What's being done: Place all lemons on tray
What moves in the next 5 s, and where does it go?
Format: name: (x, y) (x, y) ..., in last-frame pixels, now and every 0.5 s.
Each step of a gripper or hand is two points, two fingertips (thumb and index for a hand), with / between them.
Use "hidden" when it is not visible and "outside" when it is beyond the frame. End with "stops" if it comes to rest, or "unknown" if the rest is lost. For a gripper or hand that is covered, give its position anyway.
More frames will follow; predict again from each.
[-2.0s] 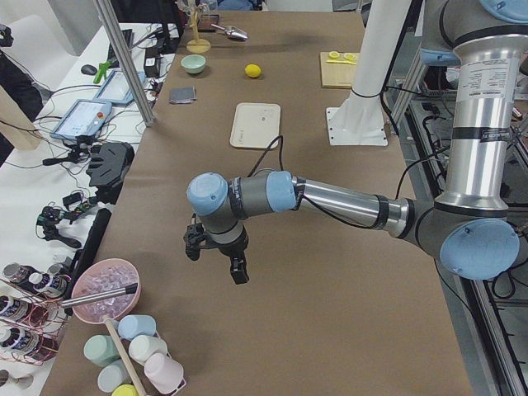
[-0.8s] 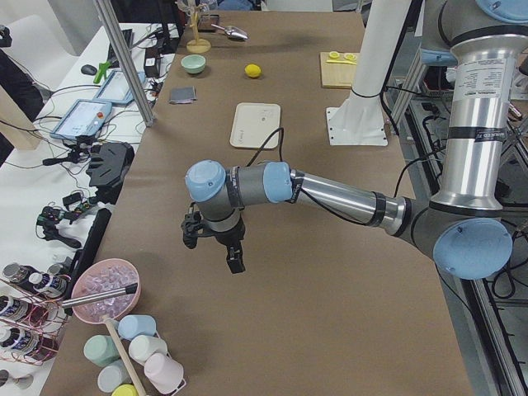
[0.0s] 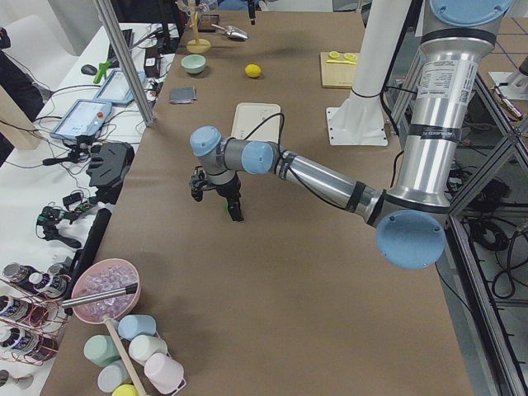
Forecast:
green lime: (233, 209) (233, 209) (233, 209) (233, 209) (233, 209) (234, 206) (237, 193) (236, 173) (235, 156) (236, 142) (236, 131)
robot's left gripper: (241, 221)/(239, 199) (232, 211)/(230, 192) (222, 211)/(221, 193) (226, 216)/(225, 198) (231, 215)/(229, 198) (234, 215)/(232, 202) (238, 202)/(236, 189) (235, 181)/(234, 169) (232, 157)/(231, 145) (236, 143)/(233, 133) (240, 138)/(236, 128)
robot's right gripper: (254, 25)/(254, 18) (251, 35)/(252, 29) (248, 48)/(249, 41) (249, 60)/(250, 54) (252, 67)/(252, 60) (253, 70)/(253, 63) (253, 74)/(252, 67) (253, 76)/(253, 70) (253, 74)/(252, 69) (256, 77)/(253, 73) (260, 86)/(254, 83)

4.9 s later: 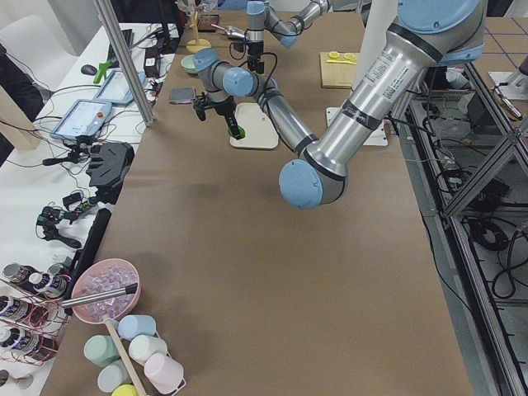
yellow lemon: hidden hidden hidden hidden (260, 97) (260, 107) (261, 119) (260, 124) stops
green lime: (237, 132) (236, 129) (238, 126) (241, 124) (245, 122) (249, 121) (253, 120) (253, 119) (250, 118) (247, 121) (244, 126)
robot's left gripper: (239, 139)/(236, 129) (238, 135)/(235, 125) (240, 132)/(235, 123) (244, 131)/(239, 122) (248, 128)/(244, 120) (253, 124)/(248, 116) (256, 126)/(251, 118) (258, 127)/(252, 120) (256, 125)/(251, 117) (245, 125)/(239, 117) (243, 120)/(235, 108)
robot's right gripper: (259, 84)/(254, 81) (264, 94)/(256, 91) (270, 103)/(262, 99) (272, 105)/(264, 101) (265, 104)/(257, 98) (265, 103)/(254, 96) (262, 99)/(251, 92) (257, 92)/(247, 85) (256, 90)/(246, 84) (254, 86)/(244, 80) (253, 85)/(244, 79)

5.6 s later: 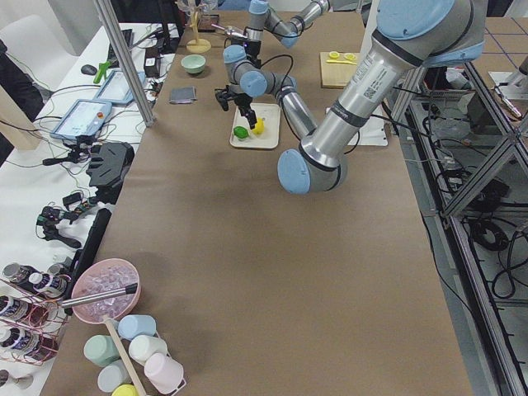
hand on the left: outside outside outside outside (36, 113)/(40, 111) (31, 97)/(34, 94) (20, 67)/(22, 61) (10, 38)/(12, 30) stops
robot's left gripper: (252, 129)/(244, 117) (245, 157)/(241, 142) (236, 198)/(236, 180) (246, 223)/(248, 202) (266, 258)/(267, 233) (278, 311)/(278, 281) (265, 318)/(263, 285) (264, 311)/(264, 278) (285, 322)/(285, 289) stops
robot's right gripper: (253, 82)/(244, 76) (254, 71)/(248, 64) (257, 57)/(253, 49) (263, 40)/(261, 31) (267, 26)/(268, 19) (268, 17)/(269, 10) (269, 13)/(269, 6) stops

